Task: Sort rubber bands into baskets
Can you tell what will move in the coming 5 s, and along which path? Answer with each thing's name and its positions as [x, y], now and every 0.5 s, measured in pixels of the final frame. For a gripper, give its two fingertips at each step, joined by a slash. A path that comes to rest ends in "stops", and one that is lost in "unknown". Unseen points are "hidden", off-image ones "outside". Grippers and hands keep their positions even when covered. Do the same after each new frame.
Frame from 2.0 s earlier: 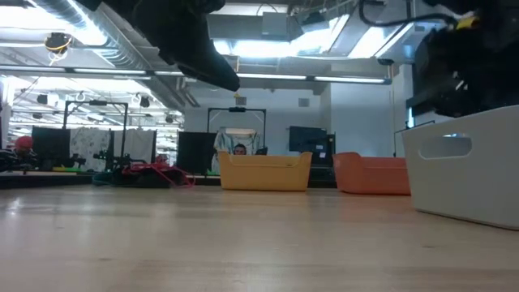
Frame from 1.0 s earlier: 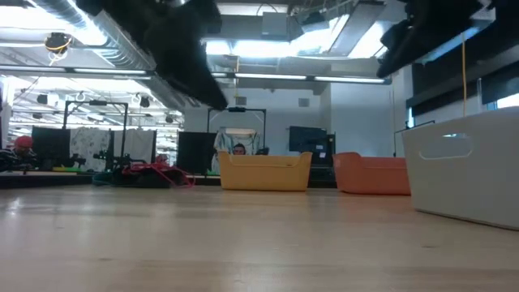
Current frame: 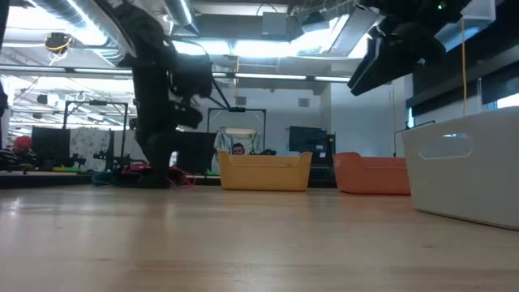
black rubber band: [156, 178] [156, 178] [165, 159] [177, 139] [201, 110] [219, 94] [233, 94] [247, 99] [247, 97] [253, 99] [255, 101]
robot's left gripper: [157, 170]/[162, 175] [152, 185]/[155, 188] [167, 165]/[168, 166] [179, 107]/[179, 107] [196, 85]/[196, 84] [218, 54]/[219, 53] [251, 51]/[252, 50] [267, 51]/[267, 50] [268, 49]/[268, 48] [267, 51]/[267, 50] [259, 58]/[261, 48]
robot's right gripper: [353, 93]/[350, 87] [353, 93]/[350, 87] [351, 91]/[348, 86] [350, 90]/[348, 86] [329, 106]/[332, 101] [284, 100]/[292, 92] [256, 82]/[267, 81] [235, 75]/[248, 78] [238, 74]/[244, 77] [241, 77]/[241, 77] [246, 75]/[246, 74]

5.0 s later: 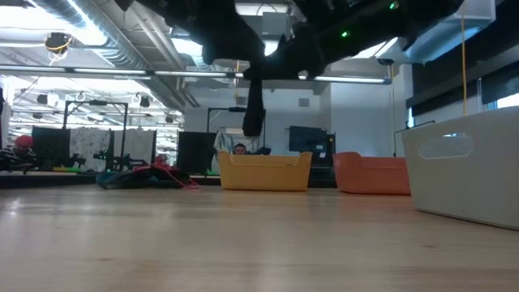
black rubber band: [255, 101] [347, 58] [464, 94] [495, 126] hidden hidden hidden hidden hidden hidden hidden
robot's left gripper: [259, 58]/[261, 48] [232, 78]/[230, 69] [232, 73]/[229, 61] [231, 74]/[228, 62] [231, 75]/[230, 64] [205, 102]/[208, 99] [172, 131]/[178, 134] [153, 162]/[162, 166] [136, 165]/[144, 170] [118, 165]/[125, 171] [111, 183]/[118, 188]
robot's right gripper: [246, 75]/[246, 74] [329, 40]/[328, 40] [462, 64]/[459, 66] [508, 139]/[501, 141] outside/[517, 130] [391, 75]/[375, 85] [336, 75]/[330, 77] [312, 94]/[311, 91] [311, 96]/[310, 95] [314, 105]/[312, 104] [310, 102]/[309, 100]

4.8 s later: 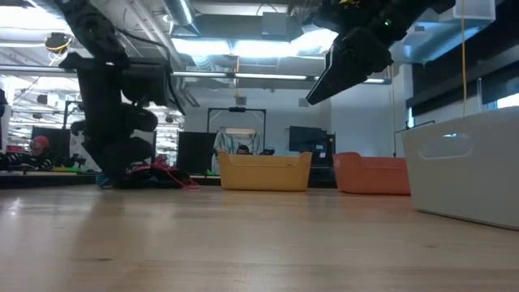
small black rubber band: [118, 182] [118, 182] [131, 178] [164, 152] [217, 103] [248, 63] [255, 39] [256, 31] [289, 32] [343, 34] [430, 88]
robot's left gripper: [112, 177]/[119, 183] [115, 185]/[118, 187] [129, 181]/[129, 181] [161, 155]/[161, 155] [237, 98]/[236, 98] [257, 66]/[257, 66] [265, 29]/[265, 28] [265, 30]/[265, 30] [264, 38]/[262, 31] [247, 52]/[243, 43] [247, 52]/[243, 42]
robot's right gripper: [310, 102]/[309, 100] [310, 102]/[308, 100] [309, 101]/[308, 99] [306, 94]/[303, 96] [288, 67]/[282, 72] [267, 14]/[262, 27] [264, 17]/[261, 29] [256, 14]/[255, 20] [255, 20]/[255, 21] [327, 19]/[326, 20] [423, 92]/[422, 93]

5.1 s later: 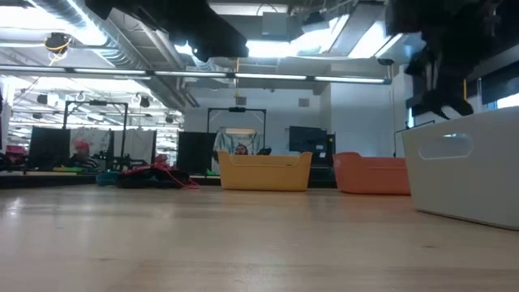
small black rubber band: [448, 101] [461, 136] [460, 143] hidden hidden hidden hidden hidden hidden hidden hidden
black rubber band: [154, 178] [154, 178] [154, 178] [154, 178] [154, 178] [154, 178] [154, 178] [154, 178] [154, 178] [153, 180] [168, 162]
robot's left gripper: [247, 52]/[243, 43] [246, 54]/[242, 45] [245, 56]/[241, 47] [240, 72]/[237, 65] [205, 121]/[208, 120] [163, 152]/[169, 154] [145, 165]/[152, 168] [150, 171]/[157, 175] [149, 187]/[155, 190] [155, 188]/[155, 188] [173, 157]/[173, 157]
robot's right gripper: [436, 104]/[434, 105] [461, 137]/[458, 138] [477, 125]/[462, 140] [380, 55]/[372, 74] [316, 56]/[314, 63] [280, 42]/[282, 48] [276, 56]/[280, 61] [274, 62]/[278, 66] [273, 61]/[277, 65] [274, 63]/[278, 66] [277, 67]/[280, 70]

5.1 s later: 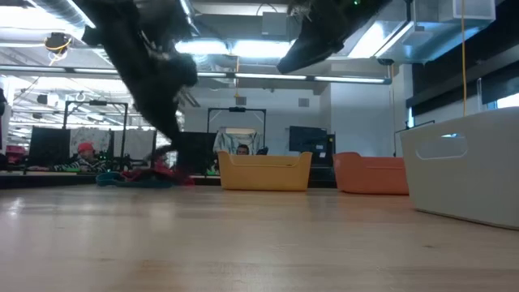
black rubber band: [172, 157] [203, 128] [217, 124] [222, 109] [218, 109] [213, 109] [224, 106] [234, 102] [245, 99] [323, 58] [417, 68]
robot's left gripper: [183, 145]/[183, 145] [201, 113]/[201, 113] [215, 100]/[215, 99] [232, 79]/[232, 79] [237, 69]/[237, 69] [237, 70]/[237, 69] [239, 67]/[239, 66] [241, 64]/[243, 59] [218, 61]/[218, 54] stops
robot's right gripper: [280, 69]/[282, 73] [277, 88]/[280, 93] [248, 99]/[254, 102] [220, 94]/[227, 100] [211, 75]/[220, 89] [211, 74]/[217, 84] [215, 81]/[215, 82] [215, 81]/[215, 82] [227, 67]/[227, 67] [292, 19]/[292, 19] [369, 40]/[369, 40]

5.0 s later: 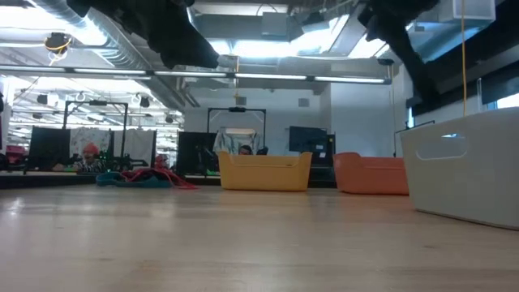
black rubber band: [417, 68] [482, 97] [478, 142] hidden hidden hidden hidden hidden hidden hidden hidden
robot's left gripper: [216, 65]/[216, 57] [216, 65]/[216, 57] [216, 65]/[216, 57] [216, 65]/[216, 57] [218, 70]/[218, 63] [217, 72]/[217, 65] [201, 101]/[205, 99] [166, 149]/[174, 151] [145, 176]/[153, 180] [145, 184]/[150, 188] [150, 186]/[151, 186]
robot's right gripper: [369, 40]/[369, 40] [425, 81]/[425, 82] [460, 126]/[459, 126] [475, 144]/[467, 146] [477, 117]/[455, 131] [369, 80]/[362, 91] [295, 92]/[297, 96] [284, 111]/[287, 111] stops

